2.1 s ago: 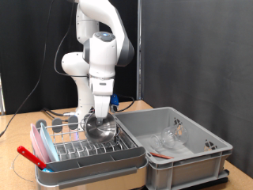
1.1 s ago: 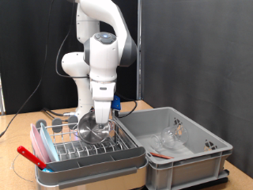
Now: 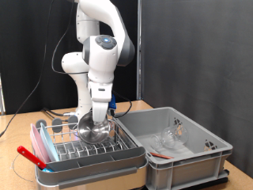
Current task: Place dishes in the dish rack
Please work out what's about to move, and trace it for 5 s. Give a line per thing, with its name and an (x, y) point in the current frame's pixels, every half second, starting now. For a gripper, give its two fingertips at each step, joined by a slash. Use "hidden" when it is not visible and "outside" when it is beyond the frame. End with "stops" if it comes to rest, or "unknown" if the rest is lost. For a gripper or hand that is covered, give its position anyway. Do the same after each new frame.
small steel pot: (94, 128) (94, 128) (94, 130) (94, 132) (92, 135) (91, 144) stops
gripper: (99, 119)/(97, 104) (95, 123)/(94, 110) (96, 126)/(96, 112) (95, 128)/(96, 115) (92, 132)/(95, 119) (83, 143)/(89, 129) (80, 150)/(87, 135) (85, 149)/(90, 133) (95, 128)/(95, 111) (114, 125)/(110, 111) (133, 117)/(126, 104)

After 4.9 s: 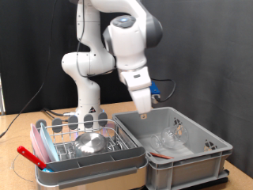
clear stemmed glass: (171, 138) (171, 138) (171, 138) (171, 138) (171, 138) (171, 138) (171, 138) (171, 138) (170, 137) (168, 136) (166, 135)
gripper: (134, 116)/(126, 104) (146, 115)/(141, 102) (150, 114)/(147, 102) (166, 119)/(166, 109) (167, 121)/(169, 109) (178, 131)/(180, 118) (180, 135)/(181, 122) (177, 145)/(179, 131) (178, 154)/(179, 140) (176, 163)/(177, 148) (175, 166)/(177, 152)

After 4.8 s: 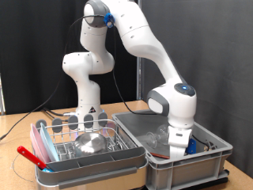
brown wooden spoon: (179, 160) (180, 160) (180, 160) (181, 157) (184, 142) (186, 133) (187, 123) (182, 116) (181, 108) (173, 103) (167, 103)
clear stemmed glass: (166, 135) (166, 135) (166, 136) (168, 136) (170, 138) stops
gripper: (175, 166)/(177, 152) (175, 166)/(177, 153) (175, 165)/(176, 159) (174, 164)/(174, 162) (177, 154)/(178, 152) (179, 139)/(179, 137) (177, 130)/(177, 128) (178, 125)/(178, 123) (170, 120)/(170, 118) (174, 112)/(174, 110) (169, 110)/(168, 108)

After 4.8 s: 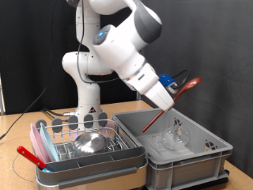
brown wooden spoon: (172, 103) (159, 103) (146, 103) (145, 99) (142, 112) (141, 126) (141, 142) (141, 149) stops
gripper: (168, 110)/(167, 109) (163, 108)/(162, 108) (144, 108)/(143, 107) (142, 108)/(141, 107) (142, 107)/(141, 107) (139, 123)/(138, 122) (140, 136)/(139, 135) (142, 145)/(139, 142) (147, 131)/(135, 124) (145, 115)/(132, 109) (158, 97)/(138, 98)

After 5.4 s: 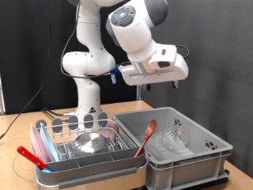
gripper: (168, 91)/(145, 94) (173, 87)/(149, 90) (175, 79)/(153, 84) (177, 76)/(156, 83) (178, 74)/(163, 80) (176, 72)/(166, 79) (174, 70)/(165, 74) (183, 68)/(167, 72) (188, 70)/(168, 72) (192, 71)/(171, 71) (185, 77)/(167, 72)

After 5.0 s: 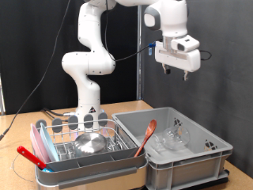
gripper: (185, 77)/(167, 72) (180, 81)/(167, 75) (169, 83)/(162, 76) (166, 85)/(171, 75) (166, 87)/(178, 76) (164, 91)/(181, 82) (170, 93)/(190, 86) (170, 92)/(190, 92) (167, 92)/(186, 95) (158, 89)/(177, 94) (159, 89)/(176, 94)

